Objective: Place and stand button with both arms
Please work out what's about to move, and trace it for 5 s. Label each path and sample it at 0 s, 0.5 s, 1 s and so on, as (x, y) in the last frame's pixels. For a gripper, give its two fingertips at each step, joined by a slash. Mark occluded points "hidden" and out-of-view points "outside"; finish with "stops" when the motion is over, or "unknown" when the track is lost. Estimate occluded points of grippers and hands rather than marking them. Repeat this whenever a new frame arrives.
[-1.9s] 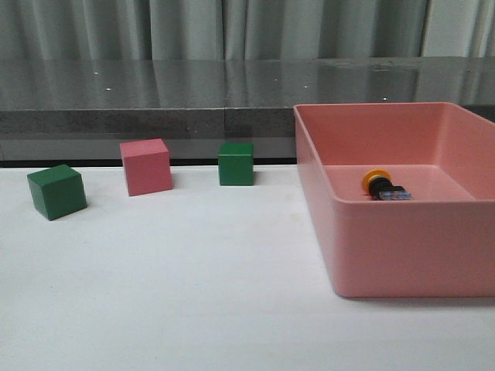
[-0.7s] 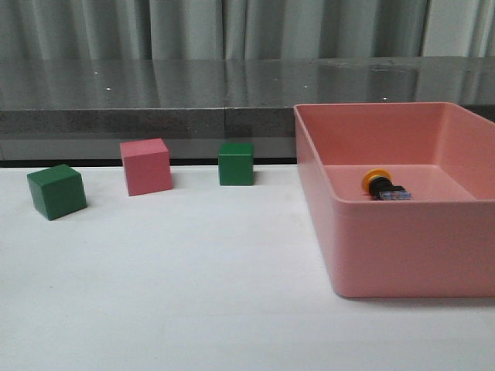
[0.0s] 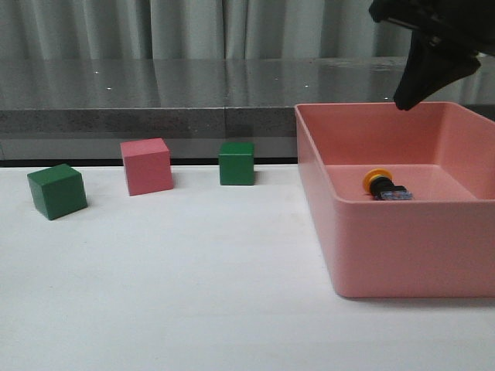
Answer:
yellow-capped push button: (387, 188) (387, 188) (387, 188) (388, 189) (381, 166) (323, 87) (219, 179) (159, 240) stops
robot's right gripper: (402, 104)/(402, 104) (383, 118)/(404, 123) (380, 142)/(423, 145) (374, 192)/(415, 194) (377, 194)/(408, 196) (289, 63)/(314, 64) (162, 195)/(176, 178) (161, 253)/(175, 229) (147, 155)/(164, 139) outside outside

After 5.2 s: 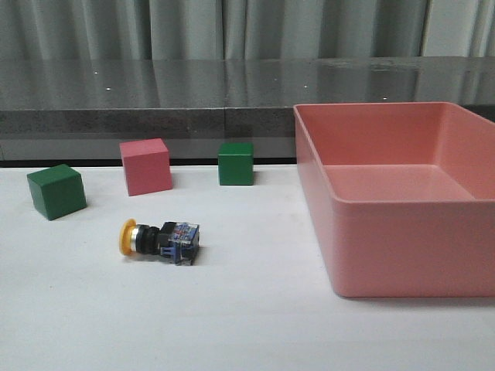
yellow-capped push button: (160, 241) (160, 241) (160, 241) (160, 241) (160, 241) (160, 241) (161, 242) (155, 226) (125, 155) (117, 178) (108, 200)
robot's left gripper: outside outside outside outside/(8, 111) (103, 147)/(100, 188) (141, 209)/(143, 249) (160, 226)/(165, 259) (159, 226)/(160, 242) (109, 143)/(106, 156) (96, 166)/(85, 185) (110, 185)/(95, 203)

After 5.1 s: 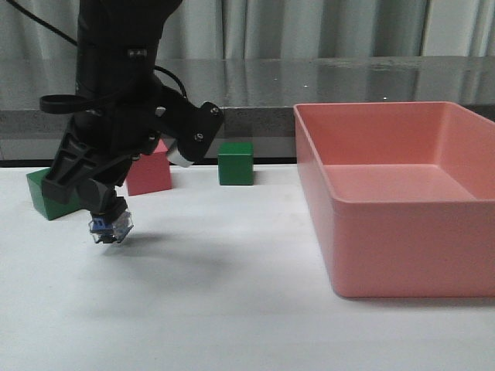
yellow-capped push button: (106, 206) (107, 213) (108, 220) stops
robot's left gripper: (110, 185)/(94, 203) (113, 182)/(90, 210) (52, 122)/(35, 146) outside outside outside stops

